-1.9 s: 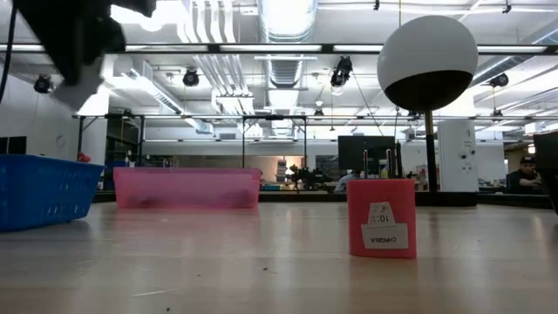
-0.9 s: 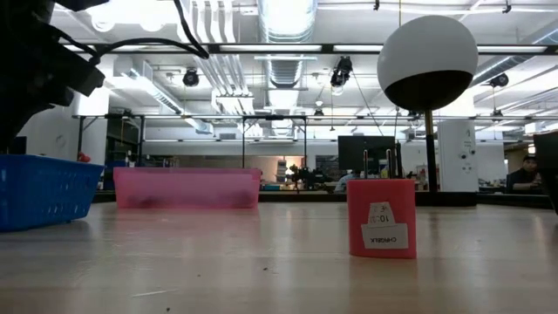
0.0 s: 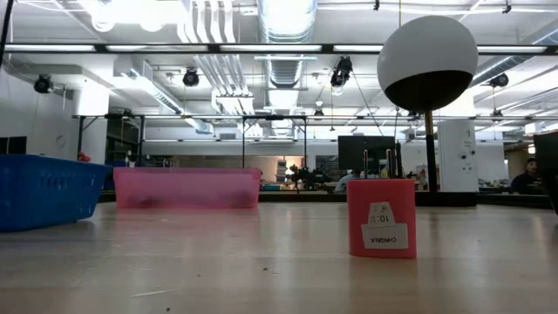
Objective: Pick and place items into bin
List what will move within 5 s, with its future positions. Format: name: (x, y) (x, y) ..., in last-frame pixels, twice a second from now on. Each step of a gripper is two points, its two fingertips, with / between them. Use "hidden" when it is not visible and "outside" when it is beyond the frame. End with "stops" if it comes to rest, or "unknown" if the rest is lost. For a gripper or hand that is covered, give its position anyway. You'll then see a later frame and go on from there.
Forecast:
red charger block: (382, 218) (382, 218) (382, 218) (385, 212) (391, 222) (391, 222) (395, 218) (223, 155) (78, 123) hidden hidden
robot's left gripper: outside outside (397, 128)/(410, 86) (385, 180)/(401, 169) (386, 177)/(402, 165) (381, 211)/(392, 209) (389, 202)/(396, 199) (222, 185)/(207, 184) (93, 109)/(73, 103) outside (97, 131)/(72, 117)

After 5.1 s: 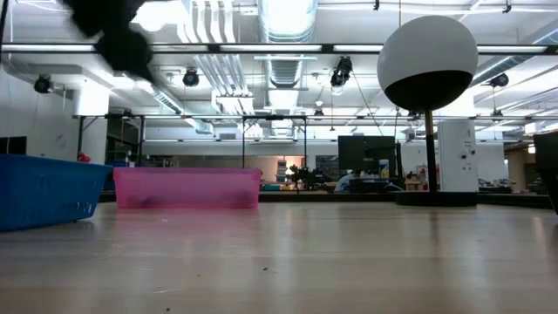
robot's left gripper: (157, 93)/(149, 74) outside (160, 26)/(160, 26) (139, 43)/(139, 43) (139, 41)/(139, 41) (138, 39)/(138, 39) (139, 41)/(139, 41) (139, 44)/(139, 44) (140, 61)/(140, 61) (136, 81)/(136, 81) (137, 82)/(137, 82)
robot's right gripper: outside outside outside outside outside outside outside (430, 35)/(429, 37) (444, 55)/(442, 57) (446, 62)/(444, 64) (446, 68)/(445, 70)

